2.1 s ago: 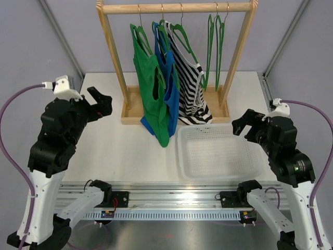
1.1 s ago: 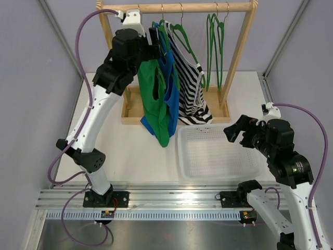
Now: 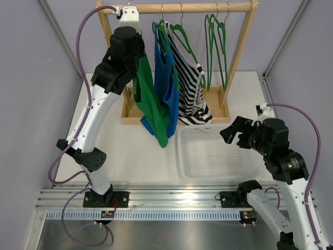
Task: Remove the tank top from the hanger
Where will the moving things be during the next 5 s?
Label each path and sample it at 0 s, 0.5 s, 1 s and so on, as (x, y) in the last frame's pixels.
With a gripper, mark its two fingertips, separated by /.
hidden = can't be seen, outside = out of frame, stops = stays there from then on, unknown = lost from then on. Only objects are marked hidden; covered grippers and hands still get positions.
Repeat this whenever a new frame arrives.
green tank top: (148, 95) (141, 107) (139, 134) (139, 152) (139, 153) (143, 151) (145, 149) (144, 145) (140, 145) (145, 153) (147, 154)
green plastic hanger: (135, 51) (124, 77) (120, 130) (126, 158) (126, 159) (126, 160) (128, 148) (129, 122) (112, 76) (108, 78) (120, 120)
robot's left gripper: (133, 40)/(134, 40) (122, 68)/(123, 68) (120, 123)/(120, 123) (130, 150)/(131, 150) (132, 151)/(132, 151) (129, 156)/(129, 156) (123, 156)/(124, 156) (126, 128)/(126, 128) (99, 88)/(99, 88) (93, 85)/(94, 85) (116, 115)/(116, 115)
robot's right gripper: (221, 132)/(238, 135) (213, 130)/(228, 130) (183, 132)/(190, 129) (154, 142)/(166, 139) (153, 142)/(155, 141) (170, 131)/(170, 131) (172, 135)/(172, 135) (162, 143)/(162, 143) (158, 157)/(158, 157) (163, 154)/(163, 154) (147, 151)/(162, 143)

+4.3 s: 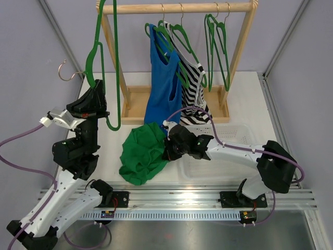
green tank top: (144, 153) (146, 154) (147, 154) (147, 154) (147, 154) (147, 154) (147, 154) (147, 154) (148, 151) (154, 138) (188, 139)
green plastic hanger: (102, 60) (116, 104) (121, 102) (122, 71) (124, 47) (127, 48) (129, 49) (130, 48) stops
robot's left gripper: (99, 80)/(99, 80) (108, 100)/(108, 100) (113, 98)/(113, 98) (117, 59)/(117, 59) (122, 35)/(122, 35) (126, 44)/(127, 44) (107, 44)/(131, 43) (77, 97)/(100, 90) (78, 121)/(101, 115) (81, 122)/(104, 117) (78, 120)/(100, 114)
robot's right gripper: (164, 157)/(164, 157) (148, 157)/(161, 148) (154, 145)/(169, 137) (163, 148)/(178, 139) (167, 151)/(182, 142) (161, 159)/(175, 149) (147, 160)/(161, 149) (140, 166)/(153, 154) (145, 160)/(145, 160) (153, 131)/(153, 131) (197, 127)/(197, 127)

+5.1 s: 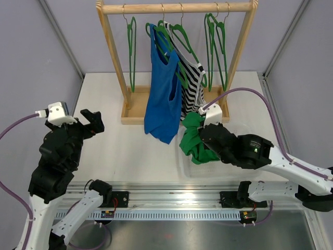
green tank top: (199, 140) (209, 156) stops
blue tank top: (164, 90) (164, 90) (164, 90) (164, 90) (162, 93) (161, 95) (157, 100) (151, 107) (142, 120) (138, 139) (138, 148)
green plastic hanger: (167, 50) (167, 50) (167, 50) (167, 50) (164, 51) (160, 51) (152, 62) (142, 82) (128, 107) (123, 134) (121, 147)
robot's left gripper: (77, 118)/(99, 112) (87, 78)/(110, 74) (125, 52)/(150, 52) (150, 40)/(173, 40) (156, 42)/(169, 43) (157, 41)/(158, 41) (155, 38)/(156, 38) (144, 39)/(144, 39) (123, 100)/(124, 100) (120, 130)/(120, 131) (121, 140)/(121, 140)
robot's right gripper: (203, 131)/(203, 131) (204, 138)/(225, 134) (218, 135)/(239, 134) (211, 144)/(230, 141) (204, 149)/(223, 144) (195, 149)/(214, 143) (193, 149)/(211, 143) (191, 149)/(209, 143) (187, 143)/(204, 136) (156, 132)/(173, 125) (142, 125)/(157, 119)

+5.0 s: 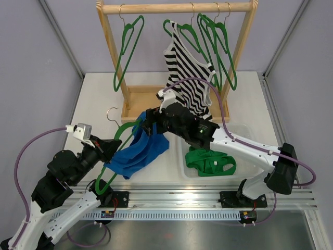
blue tank top: (138, 148) (139, 148) (140, 147) (140, 143) (144, 144) (147, 151) (149, 153) stops
green plastic hanger: (121, 147) (121, 149) (120, 148) (122, 114) (125, 65) (117, 62) (129, 82) (133, 82) (136, 69) (135, 44) (138, 43)
robot's left gripper: (121, 140)/(121, 140) (121, 143)/(121, 143) (117, 147)/(117, 147) (110, 125)/(110, 125) (120, 78)/(120, 78) (104, 78)/(105, 78) (122, 86)/(122, 86) (129, 75)/(130, 75) (134, 60)/(134, 60) (133, 34)/(134, 34) (138, 37)/(139, 37)
robot's right gripper: (142, 125)/(156, 119) (153, 117)/(153, 117) (164, 113)/(164, 113) (161, 133)/(161, 133) (167, 165)/(167, 165) (169, 160)/(169, 160) (154, 143)/(170, 136) (170, 136)/(188, 129) (172, 138)/(190, 132) (174, 140)/(192, 134) (171, 145)/(187, 137)

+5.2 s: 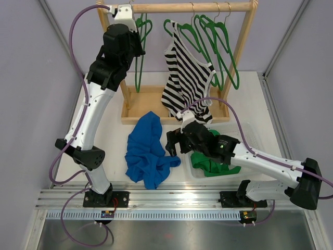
green plastic hanger: (138, 43) (134, 56) (132, 92) (131, 121) (131, 121) (131, 121) (131, 120) (130, 114) (119, 111) (115, 119) (123, 132)
robot's left gripper: (138, 40)/(138, 40) (133, 52)/(134, 52) (130, 55)/(130, 55) (116, 96)/(133, 95) (114, 125)/(129, 118) (119, 135)/(128, 127) (128, 132)/(130, 129) (131, 122)/(131, 122) (118, 124)/(118, 124) (109, 133)/(109, 133) (113, 145)/(113, 145)
robot's right gripper: (167, 147)/(183, 139) (164, 148)/(179, 140) (160, 150)/(176, 141) (161, 147)/(177, 138) (164, 151)/(179, 142) (160, 157)/(173, 147) (159, 160)/(172, 149) (158, 158)/(172, 147) (165, 146)/(180, 137) (168, 139)/(185, 131) (168, 139)/(186, 131)

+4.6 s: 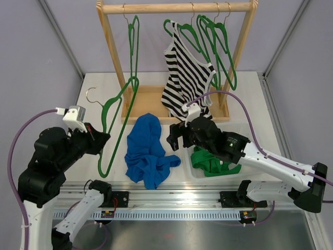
green plastic hanger: (134, 48) (133, 49) (130, 46) (126, 44) (125, 45) (127, 48) (127, 46) (127, 44) (129, 41) (134, 37) (135, 39)
green plastic hanger: (116, 121) (124, 134) (123, 117) (121, 95) (122, 78) (133, 62) (143, 43) (146, 35) (148, 34) (148, 37) (144, 43)
robot's left gripper: (109, 134)/(110, 134) (115, 145)/(115, 145) (127, 130)/(127, 130) (110, 90)/(111, 90) (113, 90)/(113, 90) (131, 68)/(131, 68) (141, 49)/(141, 49) (143, 45)/(143, 45) (148, 45)/(148, 45) (148, 49)/(148, 49) (142, 59)/(144, 59)
robot's right gripper: (168, 139)/(185, 130) (169, 139)/(186, 131) (172, 138)/(189, 130) (178, 137)/(196, 129) (182, 138)/(199, 130) (183, 139)/(201, 131) (188, 142)/(205, 134) (189, 144)/(206, 136) (191, 146)/(208, 138) (191, 147)/(208, 140) (190, 149)/(207, 141)

